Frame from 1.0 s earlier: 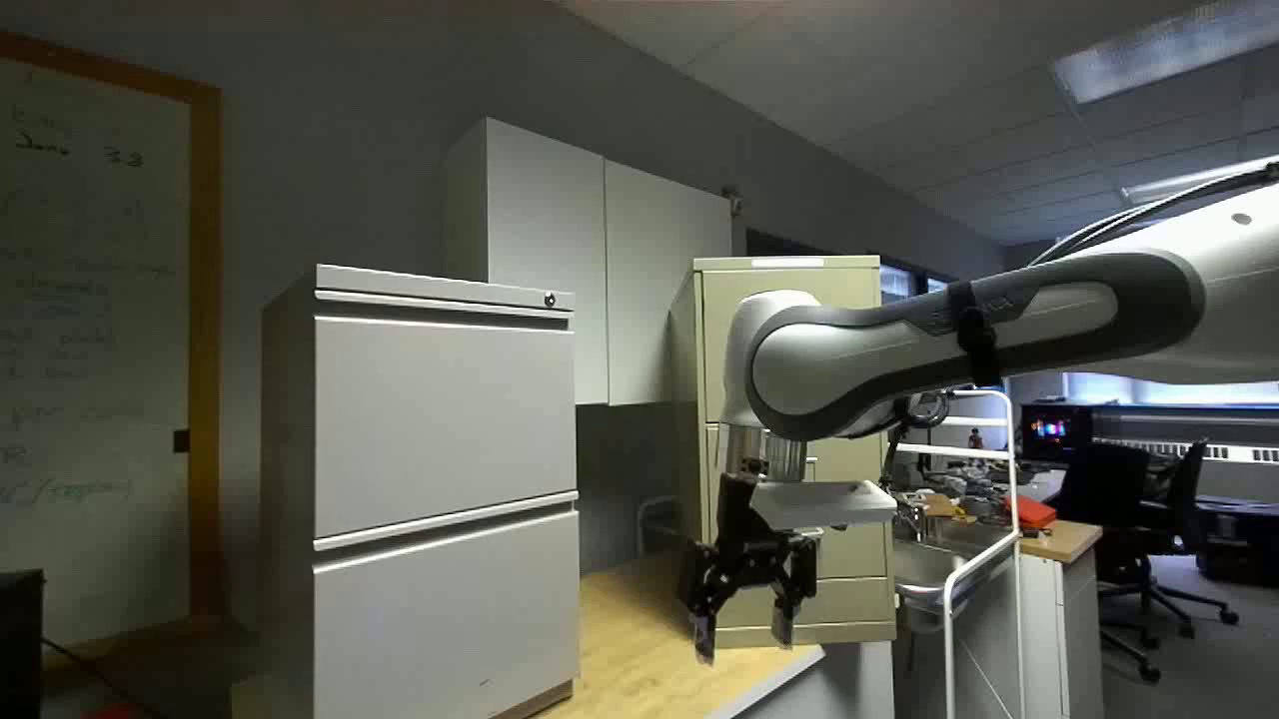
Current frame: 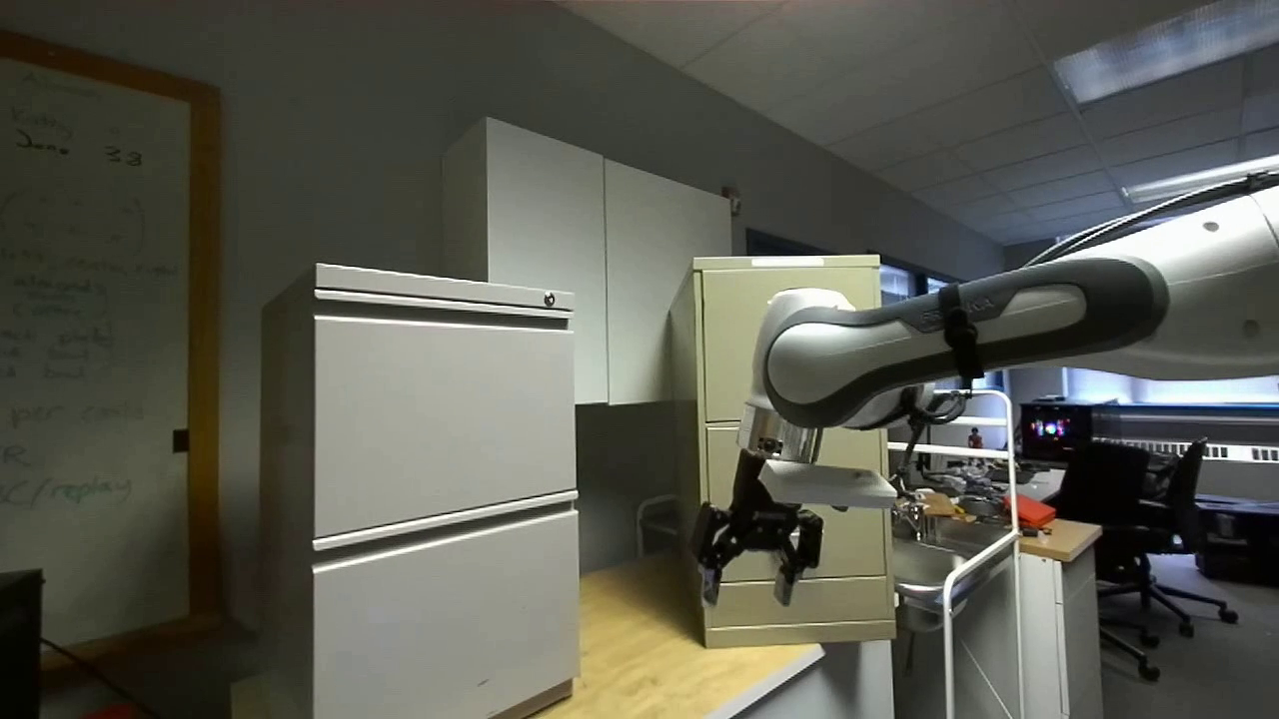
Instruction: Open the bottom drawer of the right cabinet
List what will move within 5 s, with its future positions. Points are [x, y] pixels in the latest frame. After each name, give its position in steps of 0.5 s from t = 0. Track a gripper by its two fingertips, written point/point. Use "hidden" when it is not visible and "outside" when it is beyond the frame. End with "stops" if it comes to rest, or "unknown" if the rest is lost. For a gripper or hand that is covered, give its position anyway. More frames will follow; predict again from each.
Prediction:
gripper: [779, 602]/[713, 603] [783, 530]/[729, 509] [796, 535]/[752, 506] [814, 537]/[781, 503] [823, 548]/[792, 513] [823, 548]/[792, 514] [811, 569]/[778, 534] [810, 569]/[777, 534] [841, 582]/[811, 544] [837, 578]/[813, 544] [818, 548]/[810, 540]

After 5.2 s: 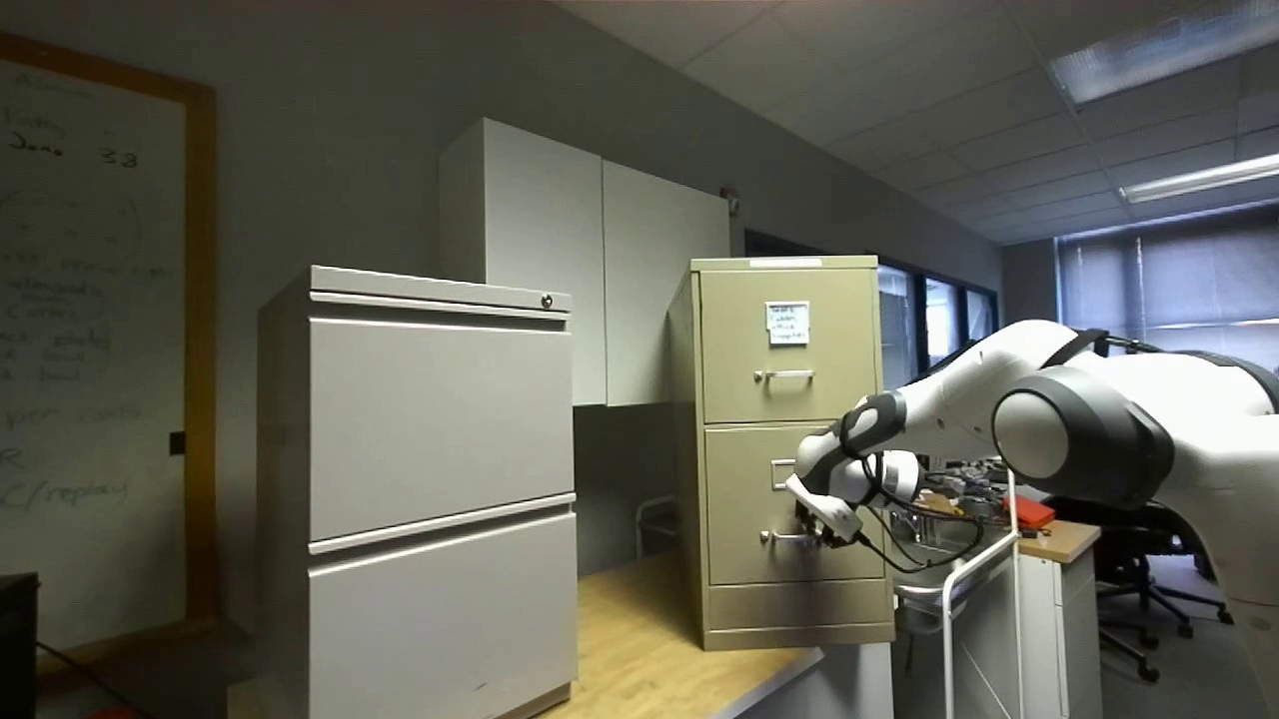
beige metal file drawer: [797, 503] [797, 503] [803, 509] [814, 518] [821, 525] [823, 527] [831, 536] [838, 544] stops
gripper: [817, 547]/[810, 540] [820, 546]/[812, 540] [832, 555]/[824, 549] [849, 566]/[839, 560] [863, 574]/[853, 569] [863, 576]/[853, 570] [876, 593]/[864, 587] [887, 599]/[875, 595] [889, 600]/[876, 595] [889, 601]/[877, 596] [891, 585]/[857, 571]

